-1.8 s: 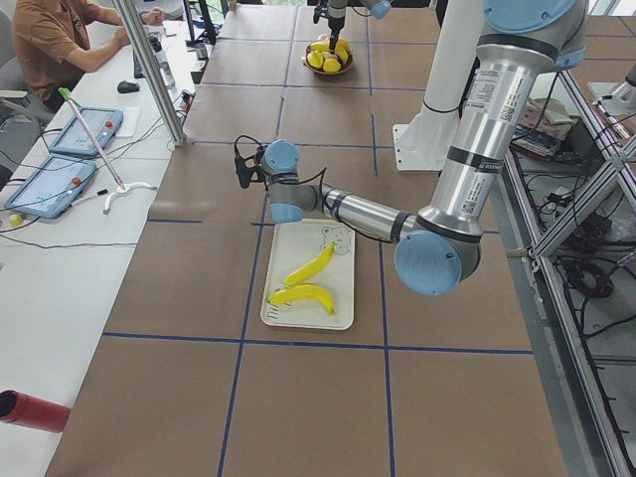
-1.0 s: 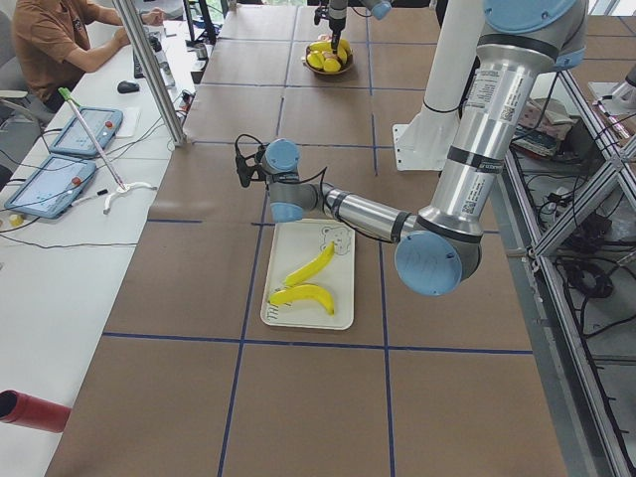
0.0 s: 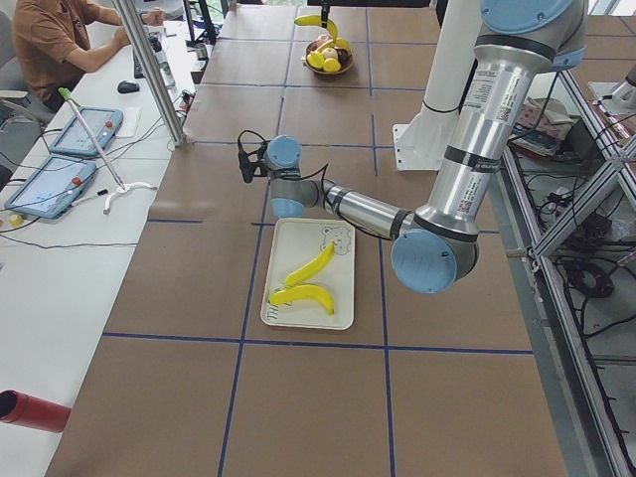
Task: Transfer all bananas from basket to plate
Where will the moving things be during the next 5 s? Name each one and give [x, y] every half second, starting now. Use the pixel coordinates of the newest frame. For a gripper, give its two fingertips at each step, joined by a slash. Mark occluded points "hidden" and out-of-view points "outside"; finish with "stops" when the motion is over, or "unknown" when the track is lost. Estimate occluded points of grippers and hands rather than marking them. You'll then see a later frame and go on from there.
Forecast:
yellow banana: [318, 24] [323, 45] [328, 67] [331, 79] [334, 88] [336, 90] [338, 91] [338, 95] [333, 108] [329, 126] [323, 164]
robot's left gripper: [271, 182]/[265, 156] [277, 150]/[269, 124] [292, 120]/[282, 95] [306, 105]/[297, 81] [318, 100]/[309, 76] [326, 98]/[318, 75] [328, 95]/[322, 77] [329, 91]/[326, 83] [324, 101]/[322, 93] [314, 127]/[312, 119] [308, 173]/[306, 165]
robot's right gripper: [324, 28]/[325, 23] [321, 39]/[321, 35] [332, 65]/[332, 62] [338, 80]/[337, 77] [340, 85]/[338, 83] [342, 86]/[340, 84] [342, 87]/[341, 84] [344, 85]/[341, 80] [345, 76]/[342, 73] [341, 62]/[339, 59] [334, 59]/[334, 55]

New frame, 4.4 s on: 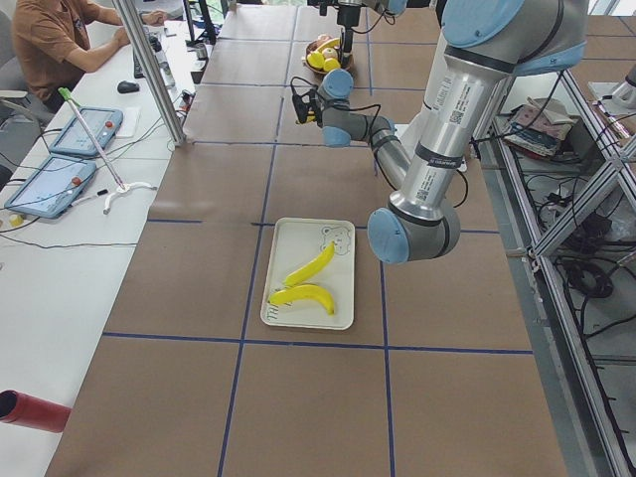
yellow banana: [330, 117] [324, 156] [318, 194] [312, 228] [308, 244] [304, 259] stops
robot's left gripper: [315, 120]/[313, 112] [310, 160]/[307, 153] [306, 206]/[303, 199] [302, 231]/[300, 224] [296, 252]/[294, 245] [295, 258]/[291, 244] [300, 235]/[294, 211] [297, 199]/[290, 176] [295, 186]/[287, 162] stops
robot's right gripper: [342, 64]/[340, 61] [336, 59]/[335, 56] [331, 60]/[331, 55] [331, 60]/[331, 55] [331, 60]/[331, 55] [331, 59]/[331, 54] [332, 57]/[333, 51] [334, 45]/[332, 37] [335, 39]/[333, 32] stops

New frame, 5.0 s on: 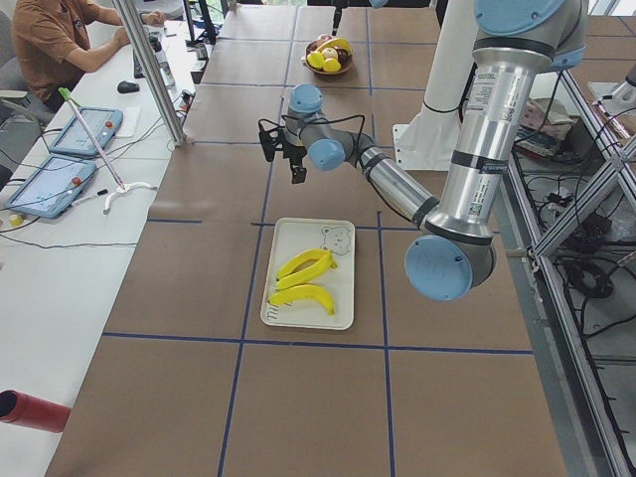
yellow banana: [335, 45] [335, 45] [333, 42] [329, 33] [323, 25] [304, 35] [285, 45] hidden hidden [311, 95] [310, 96]
robot's left gripper: [294, 183]/[286, 160] [294, 183]/[286, 159] [294, 182]/[287, 158] [294, 182]/[287, 158] [295, 180]/[287, 157] [295, 178]/[287, 154] [299, 163]/[292, 140] [302, 138]/[295, 114] [301, 121]/[293, 97] [298, 110]/[291, 85] [304, 109]/[297, 85]
robot's right gripper: [334, 37]/[336, 31] [340, 45]/[341, 38] [342, 47]/[343, 41] [341, 42]/[341, 39] [334, 24]/[335, 23] [310, 22]/[311, 21] [296, 44]/[297, 42] [308, 80]/[309, 78] [316, 90]/[316, 87] [321, 92]/[321, 90] [323, 92]/[322, 90]

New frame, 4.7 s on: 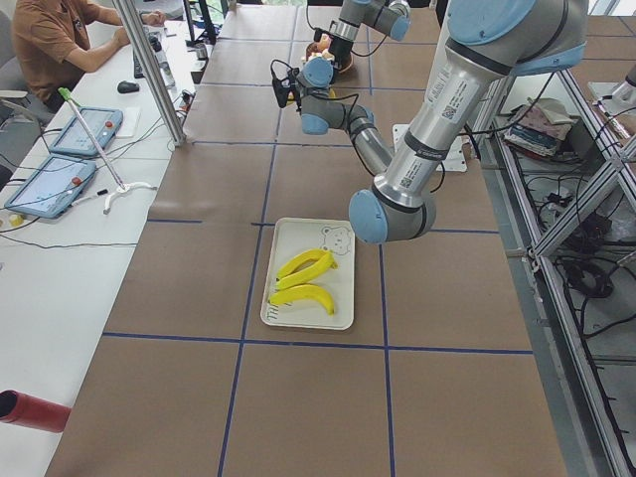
yellow banana: [311, 95] [310, 96] [308, 97] [307, 98] [302, 120] [296, 144] [297, 173] [302, 204] [305, 228] [304, 236] [304, 236]
robot's left gripper: [298, 110]/[291, 86] [307, 108]/[300, 84] [306, 103]/[302, 89] [303, 101]/[301, 93] [299, 108]/[296, 100] [291, 139]/[289, 132] [294, 183]/[292, 175] [300, 218]/[298, 211] [300, 230]/[298, 221] [303, 235]/[298, 213] [284, 245]/[284, 220]
robot's right gripper: [322, 92]/[322, 90] [323, 92]/[322, 90] [323, 91]/[322, 89] [325, 89]/[325, 86] [330, 81]/[328, 77] [332, 73]/[331, 69] [332, 73]/[331, 68] [331, 73]/[331, 68] [331, 73]/[330, 68] [327, 71]/[327, 65] [317, 58]/[316, 49]

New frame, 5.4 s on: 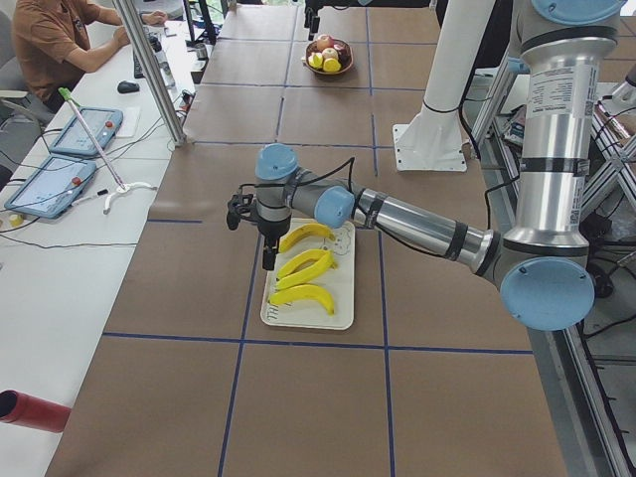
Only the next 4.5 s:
robot's left gripper: [270, 270]/[275, 242] [275, 316]/[281, 282] [290, 338]/[295, 302] [300, 349]/[303, 313] [303, 345]/[305, 308] stops
robot's right gripper: [310, 39]/[306, 28] [304, 16]/[300, 7] outside outside outside outside stops

